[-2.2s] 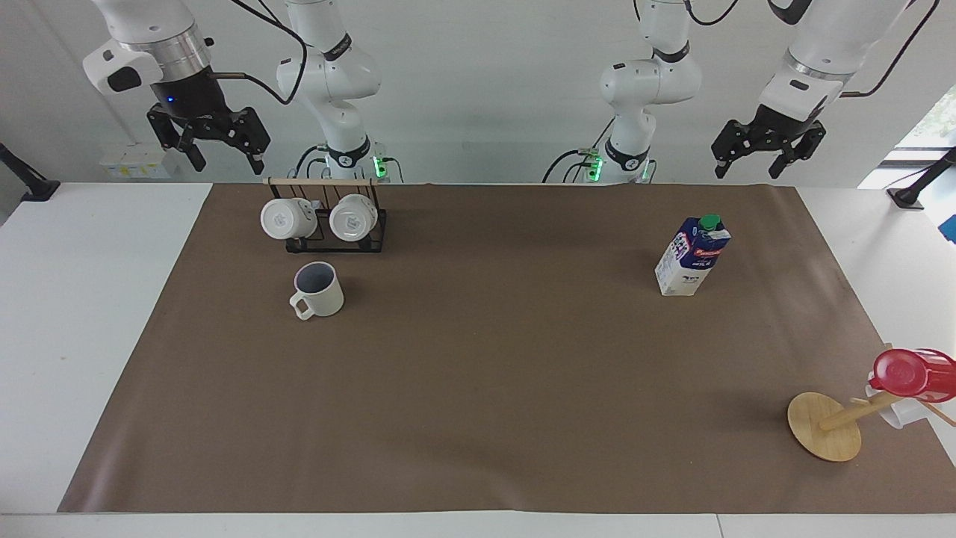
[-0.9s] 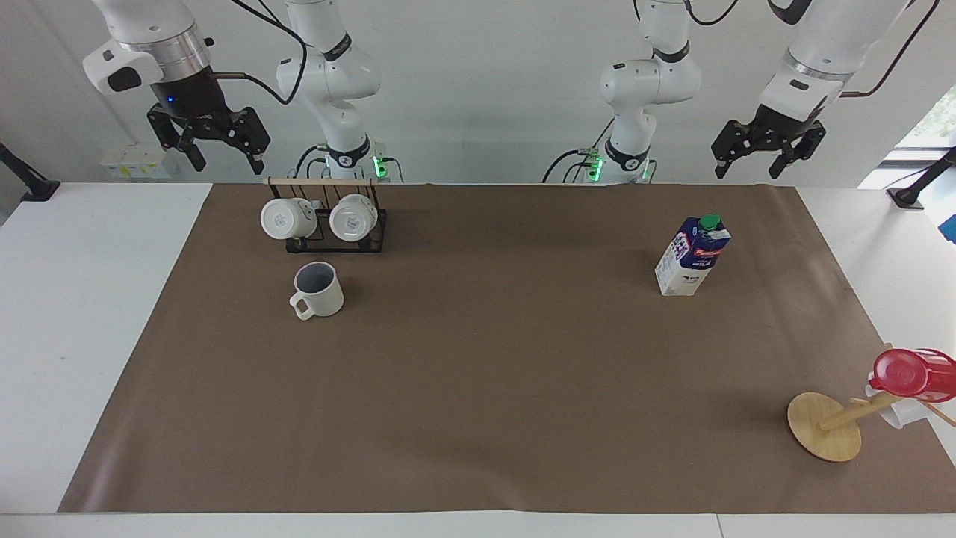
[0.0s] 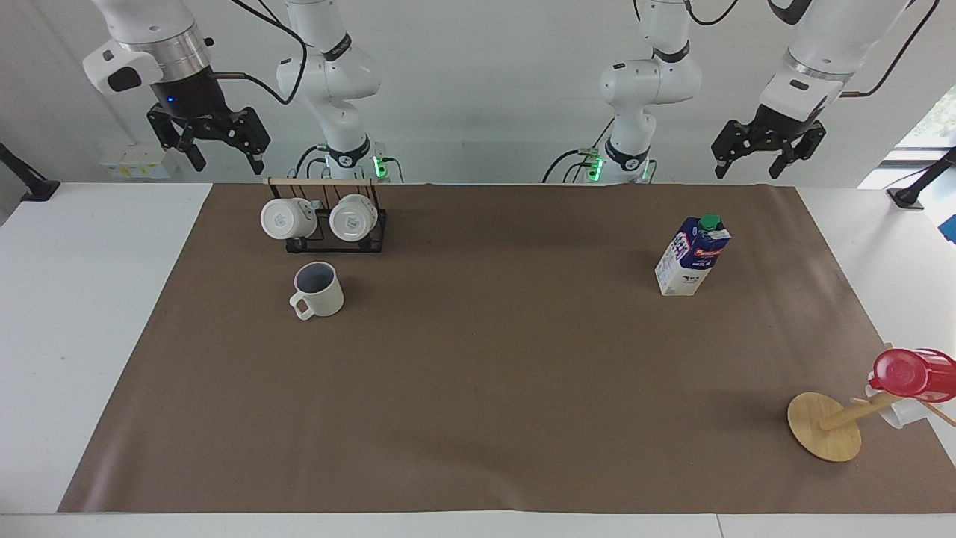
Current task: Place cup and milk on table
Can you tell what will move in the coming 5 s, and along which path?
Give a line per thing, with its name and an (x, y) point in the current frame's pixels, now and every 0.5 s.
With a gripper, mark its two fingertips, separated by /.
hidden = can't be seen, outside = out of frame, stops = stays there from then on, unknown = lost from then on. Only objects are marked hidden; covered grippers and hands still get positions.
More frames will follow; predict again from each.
white mug with dark interior: (317, 290) (317, 290) (317, 290) (317, 290) (317, 290) (317, 290) (317, 290) (317, 290) (317, 290) (320, 296) (356, 291)
robot's left gripper: (723, 175)/(773, 174) (723, 175)/(773, 174) (723, 175)/(773, 174) (723, 175)/(773, 174) (723, 175)/(773, 174) (723, 175)/(773, 174) (724, 175)/(774, 174) (724, 175)/(774, 174) (722, 174)/(773, 174) (718, 203)/(765, 203) (705, 219)/(750, 219)
robot's right gripper: (203, 167)/(257, 171) (203, 167)/(257, 171) (203, 167)/(257, 171) (207, 163)/(261, 167) (250, 216)/(303, 214) (301, 261)/(348, 259) (314, 274)/(356, 274) (317, 281)/(358, 281) (332, 285)/(345, 286) (340, 291)/(342, 291) (409, 281)/(411, 281)

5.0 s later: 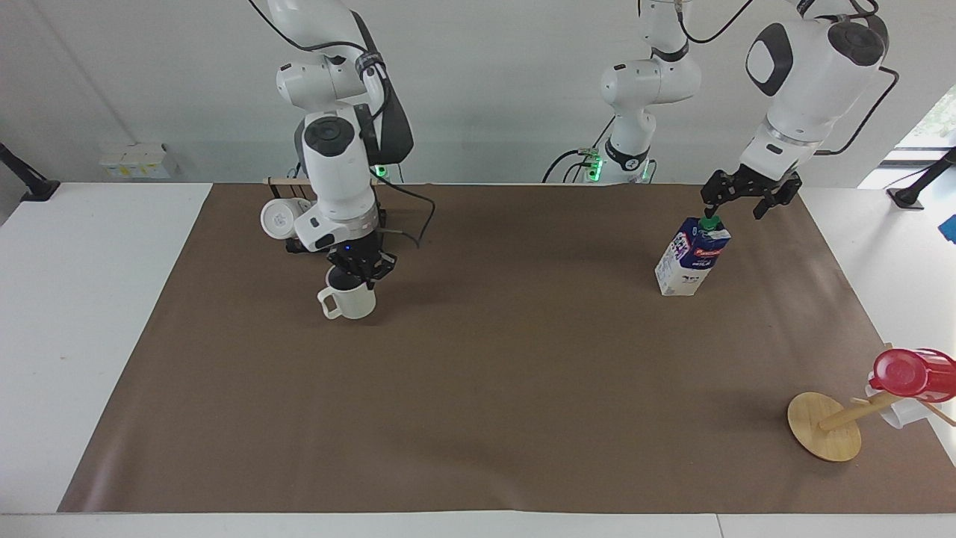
white mug with dark interior: (350, 291) (417, 285) (474, 293) stops
blue and white milk carton: (692, 257) (692, 257) (692, 257) (692, 257) (692, 257) (699, 259) (695, 253) (638, 247) (595, 253) (539, 267) (535, 274)
robot's left gripper: (706, 219)/(751, 219) (697, 226)/(741, 227) (688, 233)/(732, 234) (690, 238)/(725, 239) (696, 240)/(719, 241) (705, 238)/(726, 238) (666, 228)/(686, 228) (626, 223)/(646, 223) (574, 223)/(593, 221) (538, 249)/(556, 246) (532, 259)/(551, 256)
robot's right gripper: (403, 282)/(405, 282) (476, 279)/(478, 280) (493, 292)/(495, 292) (495, 291)/(497, 292) (483, 289)/(509, 293) (446, 264)/(491, 269) (370, 247)/(419, 251) (295, 221)/(347, 225) (242, 204)/(291, 212) (201, 194)/(251, 202) (178, 156)/(231, 164)

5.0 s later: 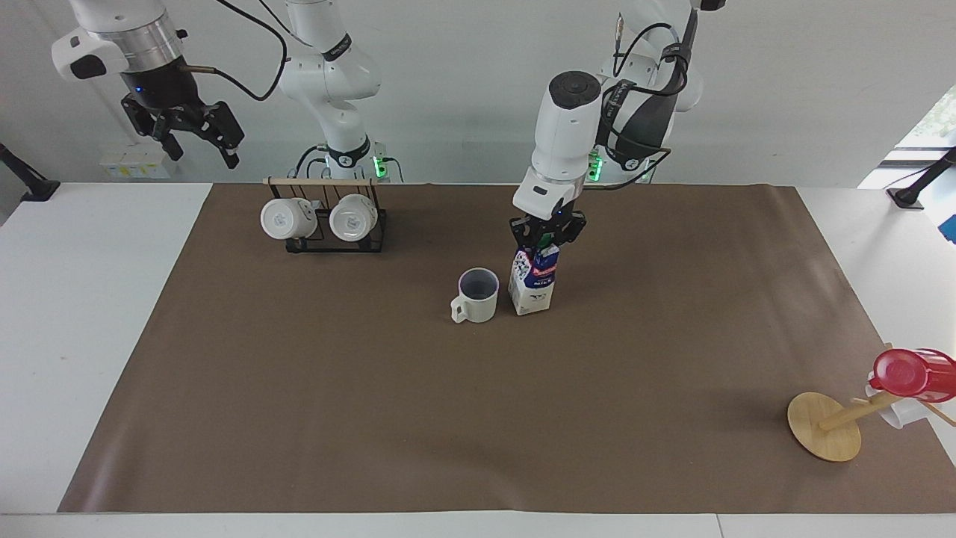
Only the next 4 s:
robot's left gripper: (532, 259)/(551, 256) (536, 264)/(554, 261) (528, 264)/(562, 260) (532, 251)/(577, 246) (599, 218)/(650, 215) (694, 198)/(750, 197) (731, 191)/(788, 192) (715, 187)/(769, 190) (717, 181)/(771, 184)
robot's right gripper: (179, 158)/(232, 166) (195, 166)/(248, 172) (210, 172)/(264, 177) stops

